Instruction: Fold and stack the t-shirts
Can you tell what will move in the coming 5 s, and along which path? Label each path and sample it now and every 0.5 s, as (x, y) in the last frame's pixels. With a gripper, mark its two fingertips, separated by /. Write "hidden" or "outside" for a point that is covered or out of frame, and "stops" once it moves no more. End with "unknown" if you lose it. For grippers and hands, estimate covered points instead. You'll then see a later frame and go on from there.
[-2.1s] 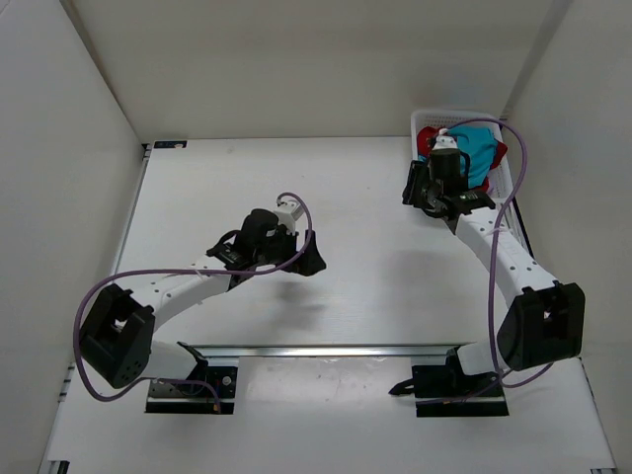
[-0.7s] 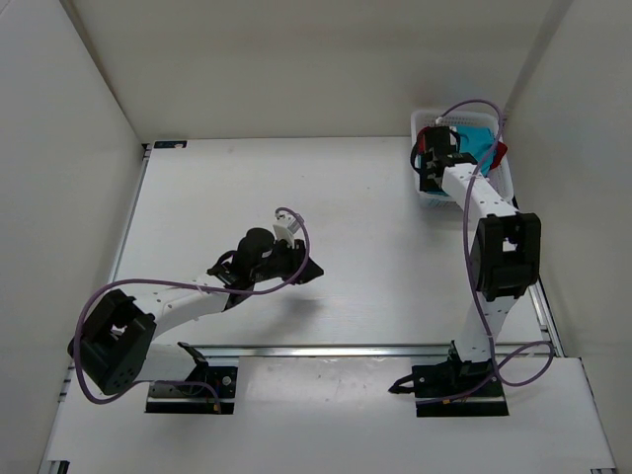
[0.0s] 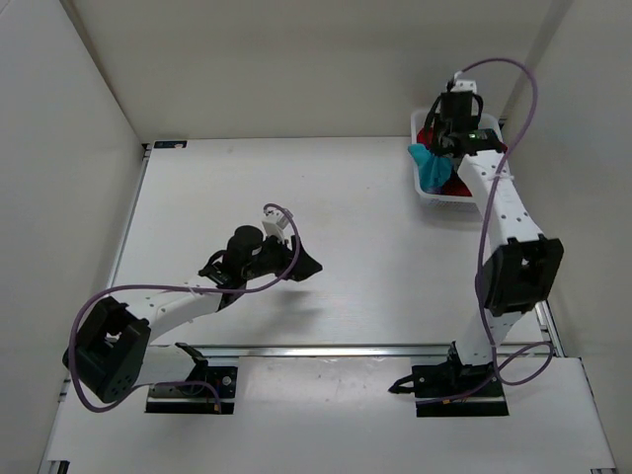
teal t-shirt: (436, 164) (340, 149) (318, 263) (317, 268) (317, 268) (317, 268) (314, 271) (312, 274) (308, 231) (308, 181) (322, 206)
robot's left gripper: (308, 261)/(321, 266) (275, 250)/(287, 248) (239, 251)/(252, 245) (243, 271)/(262, 267) (254, 279)/(260, 278) (259, 272)/(259, 272) (257, 264)/(257, 264) (258, 267)/(258, 267) (262, 260)/(262, 260) (223, 172)/(223, 172) (192, 162)/(192, 162)
robot's right gripper: (441, 146)/(444, 147) (371, 72)/(375, 70) (370, 217)/(382, 220) (311, 233)/(322, 228) (300, 230)/(313, 222) (304, 216)/(306, 215) (292, 212)/(302, 206) (307, 239)/(312, 236) (315, 217)/(318, 216) (365, 98)/(369, 97) (410, 149)/(413, 149)

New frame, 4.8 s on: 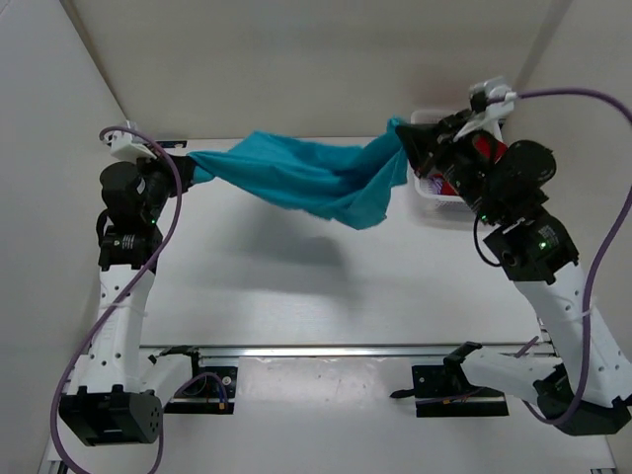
teal t-shirt: (319, 175) (325, 250) (306, 206) (327, 215) (331, 227) (319, 237) (315, 240) (318, 240) (326, 239) (325, 242) (322, 243)
robot's left gripper: (191, 157)/(191, 157) (213, 229)/(213, 229) (219, 227)/(219, 227) (208, 192)/(208, 192) (218, 231)/(218, 231) (222, 246)/(222, 246) (227, 250)/(227, 250) (214, 266)/(233, 259) (208, 266)/(222, 259) (217, 277)/(230, 271) (237, 243)/(237, 243)
robot's right gripper: (394, 125)/(397, 124) (387, 168)/(390, 168) (366, 122)/(368, 122) (378, 105)/(381, 103) (371, 153)/(374, 152) (365, 153)/(375, 154) (367, 286)/(382, 284) (363, 262)/(367, 262) (398, 238)/(406, 241) (391, 264)/(402, 266) (389, 282)/(403, 285)

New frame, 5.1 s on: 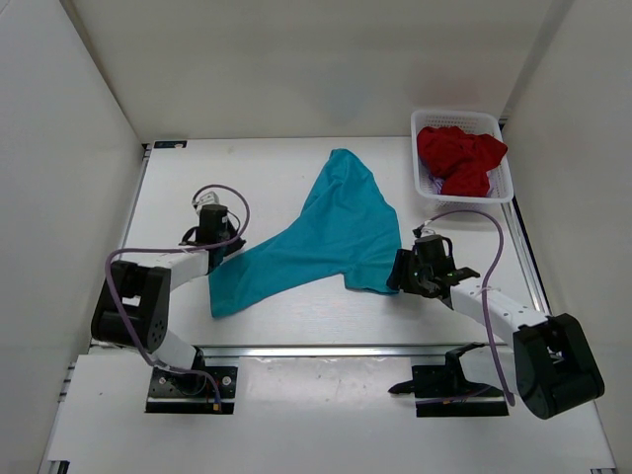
teal t-shirt: (321, 243) (321, 243) (323, 239) (329, 230) (335, 223) (335, 223) (335, 223) (335, 223) (335, 224) (335, 225) (333, 218)
robot's left gripper: (238, 240)/(240, 239) (204, 260)/(227, 248) (222, 269)/(223, 269) (236, 221)/(237, 220) (194, 232)/(208, 222) (199, 272)/(213, 257) (210, 255)/(212, 251) (215, 251)/(215, 251) (220, 256)/(220, 256) (222, 257)/(222, 257) (232, 248)/(232, 248)
robot's right gripper: (388, 282)/(403, 285) (386, 283)/(400, 286) (383, 279)/(397, 282) (384, 278)/(398, 281) (374, 274)/(387, 276) (372, 276)/(385, 277) (371, 278)/(384, 279) (376, 289)/(390, 291) (371, 291)/(382, 293) (374, 292)/(380, 293) (391, 284)/(394, 285)

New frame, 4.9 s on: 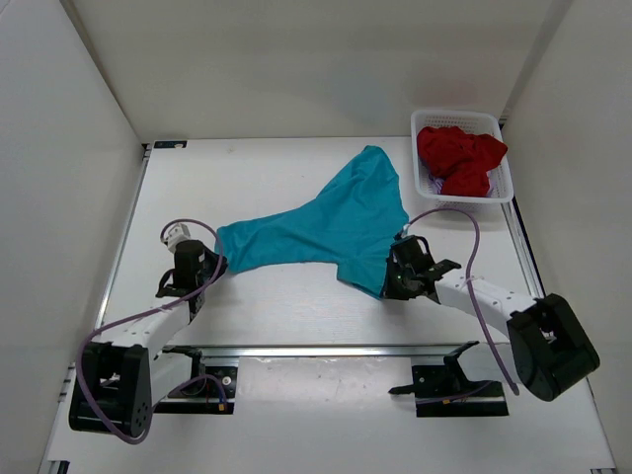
teal t-shirt: (337, 226) (322, 196) (328, 185) (327, 183) (314, 193) (308, 215) (303, 233) (301, 239) stops
robot's left gripper: (224, 258)/(224, 258) (202, 151)/(202, 151) (161, 117)/(161, 117) (208, 169)/(208, 169) (156, 78)/(156, 78) (182, 193)/(182, 193) (192, 270)/(192, 270) (193, 271)/(193, 271) (196, 275)/(197, 274) (186, 271)/(193, 262) (228, 276)/(232, 273)
robot's right gripper: (382, 294)/(385, 294) (434, 154)/(437, 154) (455, 66)/(459, 66) (394, 111)/(397, 111) (445, 4)/(449, 4) (414, 206)/(416, 206) (408, 287)/(411, 288) (400, 260)/(403, 260) (387, 234)/(390, 235) (380, 216)/(389, 218) (402, 264)/(414, 268)

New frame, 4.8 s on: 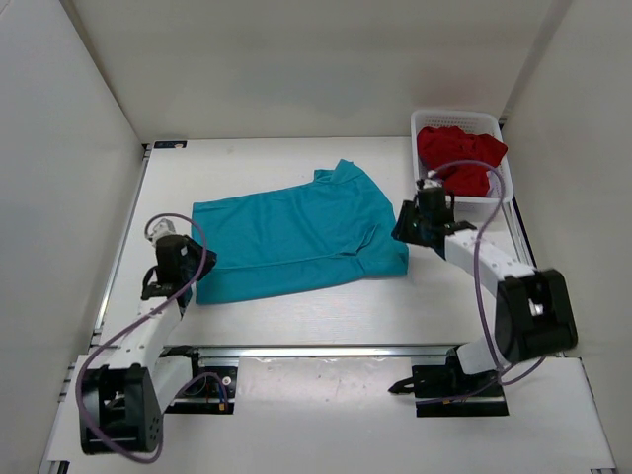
teal t-shirt: (303, 238) (302, 238) (301, 238) (302, 241) (302, 242) (302, 242) (302, 242) (302, 242) (303, 247) (304, 252) (305, 257)
robot's left gripper: (209, 258)/(213, 254) (226, 278)/(230, 275) (222, 279)/(225, 275) (221, 282)/(229, 275) (242, 279)/(248, 276) (252, 275)/(259, 272) (253, 274)/(259, 271) (254, 275)/(260, 272) (252, 274)/(258, 271) (279, 283)/(283, 282) (275, 301)/(278, 301)
robot's right gripper: (393, 233)/(401, 235) (400, 271)/(411, 275) (406, 265)/(409, 266) (408, 275)/(419, 280) (371, 261)/(373, 261) (357, 268)/(360, 268) (336, 237)/(338, 237) (346, 264)/(348, 264) (330, 239)/(332, 239) (349, 264)/(352, 264) (360, 289)/(363, 289)

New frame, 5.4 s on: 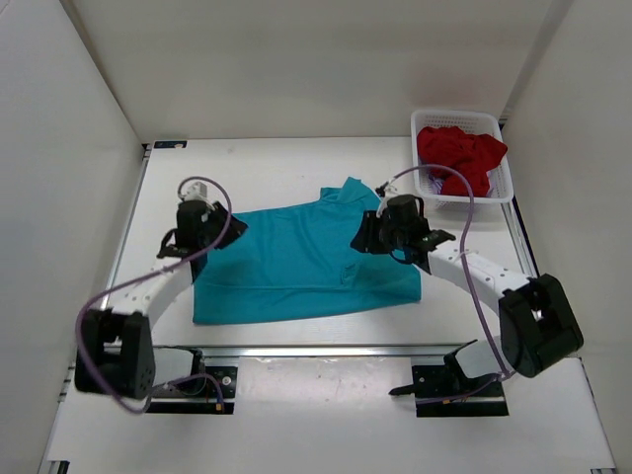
robot's left gripper: (239, 229)/(245, 225) (193, 220)/(200, 214) (193, 221)/(200, 216) (199, 216)/(199, 216) stops
robot's right gripper: (351, 244)/(360, 244) (345, 231)/(350, 231) (346, 229)/(351, 229) (354, 195)/(361, 196) (346, 171)/(362, 171) (351, 178)/(354, 178) (362, 148)/(375, 149) (361, 167)/(373, 168) (349, 171)/(362, 173) (348, 172)/(351, 173) (353, 160)/(355, 161)

